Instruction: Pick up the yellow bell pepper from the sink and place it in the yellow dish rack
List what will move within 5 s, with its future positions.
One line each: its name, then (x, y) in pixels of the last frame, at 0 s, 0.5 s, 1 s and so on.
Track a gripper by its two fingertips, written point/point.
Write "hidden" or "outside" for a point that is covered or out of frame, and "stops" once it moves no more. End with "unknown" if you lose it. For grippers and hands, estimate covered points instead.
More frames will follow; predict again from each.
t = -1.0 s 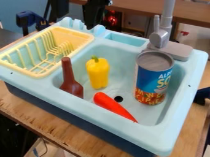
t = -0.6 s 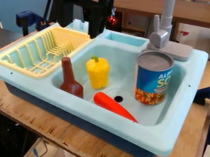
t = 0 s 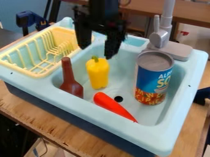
yellow bell pepper: (98, 73) (98, 73) (98, 73) (97, 73) (93, 72) (77, 43) (44, 15) (47, 21) (57, 31) (63, 38) (66, 40)
black robot gripper: (84, 49)/(109, 59) (87, 55)/(110, 64) (88, 61)/(107, 67) (90, 62)/(101, 65) (88, 60)/(94, 61) (70, 32)/(76, 33) (35, 3)/(42, 4) (38, 10)/(45, 10) (49, 20)/(56, 20) (55, 29)/(63, 28) (57, 33)/(67, 32)

